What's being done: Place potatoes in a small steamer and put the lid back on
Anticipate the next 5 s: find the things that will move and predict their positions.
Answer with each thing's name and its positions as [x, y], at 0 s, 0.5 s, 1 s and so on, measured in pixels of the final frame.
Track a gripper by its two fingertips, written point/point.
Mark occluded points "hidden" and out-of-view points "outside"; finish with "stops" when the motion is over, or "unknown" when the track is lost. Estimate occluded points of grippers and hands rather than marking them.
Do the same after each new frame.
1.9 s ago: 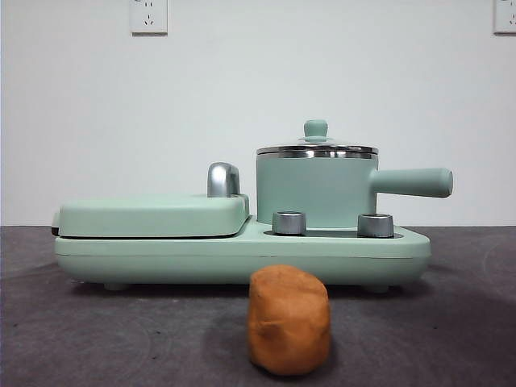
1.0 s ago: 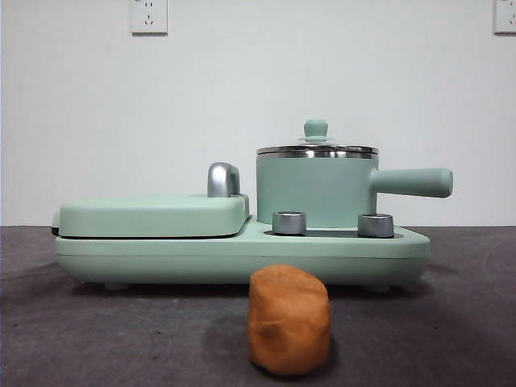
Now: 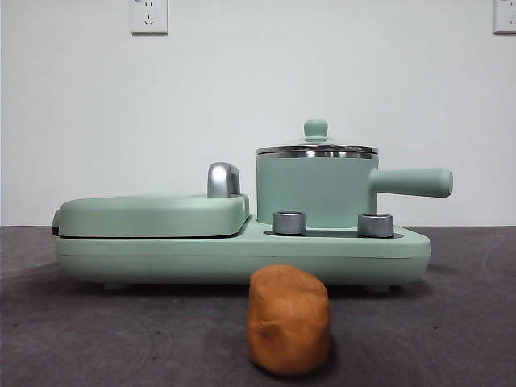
left gripper: outside outside [172, 11]/[214, 2] [232, 54]/[282, 20] [275, 99]/[326, 74] [298, 121]/[348, 110] [303, 131]/[341, 125] [304, 137]/[329, 133] [303, 134]/[330, 130] [304, 135]/[333, 130] [304, 129]/[327, 127]

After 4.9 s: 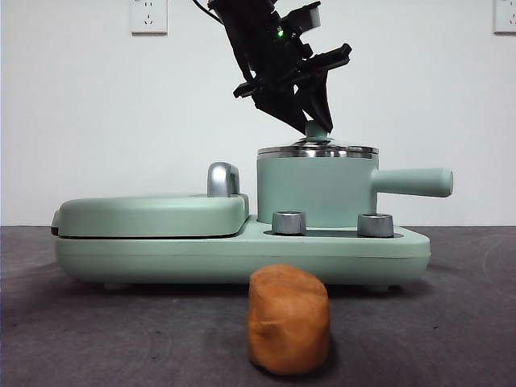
glass lid with green knob: [318, 143] [303, 122] [232, 78] [164, 37] [163, 37] [162, 37] [162, 37] [161, 38] [160, 39] [161, 39] [168, 38]
orange-brown potato: [289, 320] [289, 320] [289, 320] [289, 320] [293, 322] [299, 213] [321, 114] [329, 112] hidden hidden hidden
left gripper: [307, 135]/[330, 132] [292, 109]/[315, 104] [221, 61]/[245, 58] [154, 16]/[180, 15] [152, 16]/[179, 15] [152, 16]/[178, 15] [152, 16]/[178, 16] [150, 17]/[177, 17] [149, 18]/[177, 18] [150, 18]/[178, 18] [157, 16]/[184, 16]
right gripper: outside outside outside [240, 211]/[339, 229] [243, 312]/[322, 304] [256, 220]/[323, 207] [290, 118]/[344, 112] [305, 113]/[349, 115] [300, 144]/[344, 150] [297, 147]/[345, 158] [316, 75]/[366, 92]

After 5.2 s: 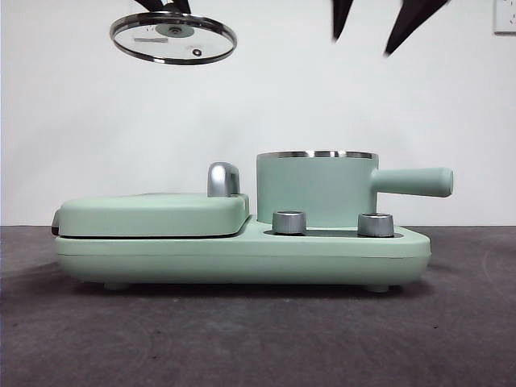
glass lid with green knob: [173, 36] [214, 27] [250, 31] [284, 80] [307, 122] [314, 135] [314, 140] stops
left gripper: [162, 15]/[189, 14] [201, 0]/[231, 0] [238, 2]/[267, 2] [272, 62]/[299, 59] [296, 109]/[320, 105] [303, 122]/[326, 119] [302, 130]/[326, 127] [304, 132]/[327, 129] [305, 134]/[329, 131] [286, 106]/[329, 95] [239, 20]/[290, 0]

